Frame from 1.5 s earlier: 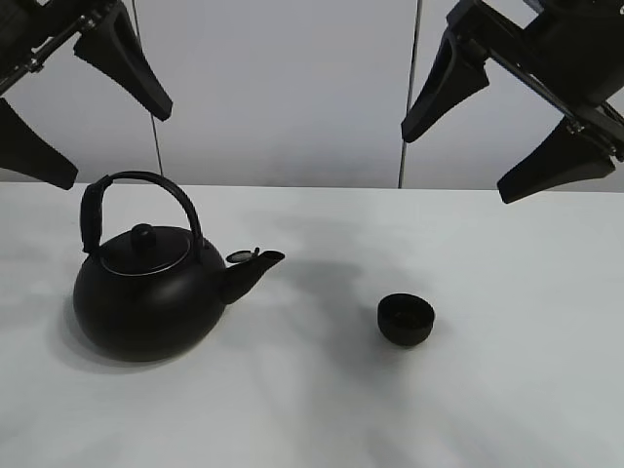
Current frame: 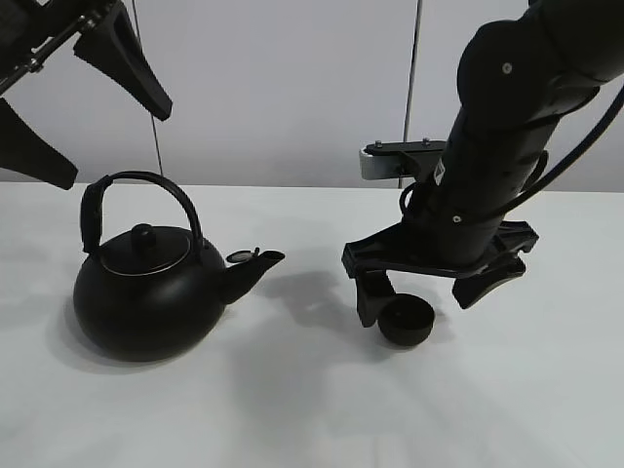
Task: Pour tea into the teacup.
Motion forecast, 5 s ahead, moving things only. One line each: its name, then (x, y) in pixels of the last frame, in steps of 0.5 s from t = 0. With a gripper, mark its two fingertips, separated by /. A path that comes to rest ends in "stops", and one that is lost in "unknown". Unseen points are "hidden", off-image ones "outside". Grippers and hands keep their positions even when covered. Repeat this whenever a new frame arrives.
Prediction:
small black teacup: (406, 319) (407, 317) (408, 316) (380, 312) (332, 306) (326, 314) stops
right gripper: (367, 324)/(462, 305) (373, 325)/(453, 311) (379, 326)/(443, 317) (352, 324)/(411, 315) (304, 321)/(363, 309) (299, 329)/(357, 317) (287, 335)/(373, 316) (364, 231)/(463, 217) outside outside outside

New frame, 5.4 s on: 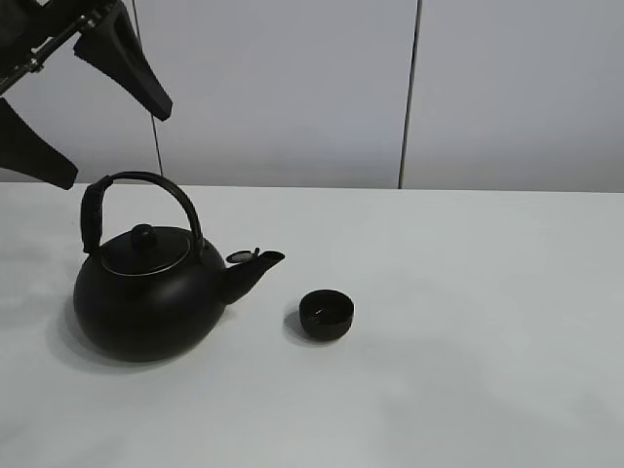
left gripper: (167, 116)/(71, 184) (167, 116)/(71, 184) (167, 116)/(71, 184) (128, 118)/(27, 164) (100, 146)/(10, 182) (87, 213)/(34, 256) (95, 218)/(53, 260) (112, 213)/(74, 250) (125, 229)/(98, 263) (131, 222)/(106, 255) (124, 218)/(107, 246)

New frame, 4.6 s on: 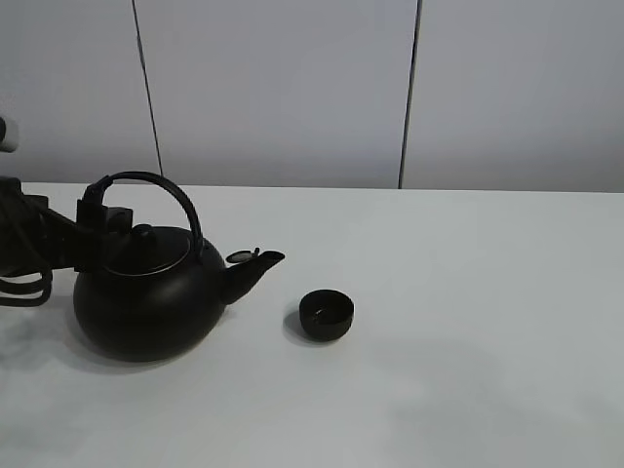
black teapot: (158, 281) (155, 280) (152, 280) (151, 277) (153, 272) (168, 259) (190, 243) (201, 236) (200, 240) (201, 240) (210, 240)
left gripper: (132, 219)/(107, 252) (122, 218)/(107, 245) (113, 217)/(106, 238) (110, 212)/(108, 230) (117, 201)/(113, 220) (138, 187)/(133, 205) (165, 170)/(159, 187) (182, 162)/(175, 179) (185, 166)/(177, 183) stops

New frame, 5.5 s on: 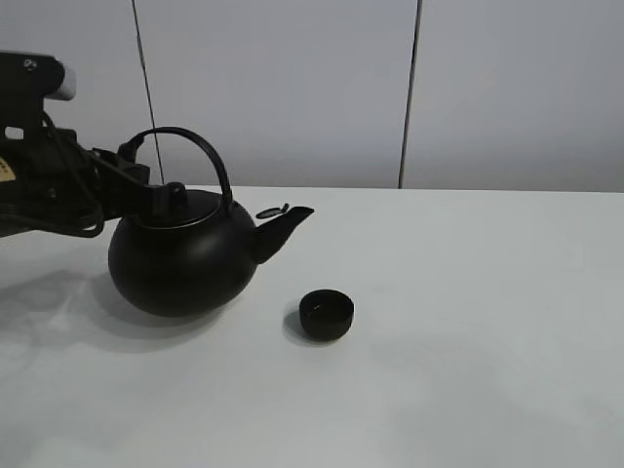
black teapot: (190, 240) (150, 255) (137, 267) (140, 280) stops
left gripper: (149, 176)/(151, 194) (106, 192)/(109, 210) (93, 203)/(95, 221) (99, 214)/(97, 232) (112, 214)/(104, 239) (123, 200)/(98, 237) (101, 166)/(52, 198) outside outside outside outside

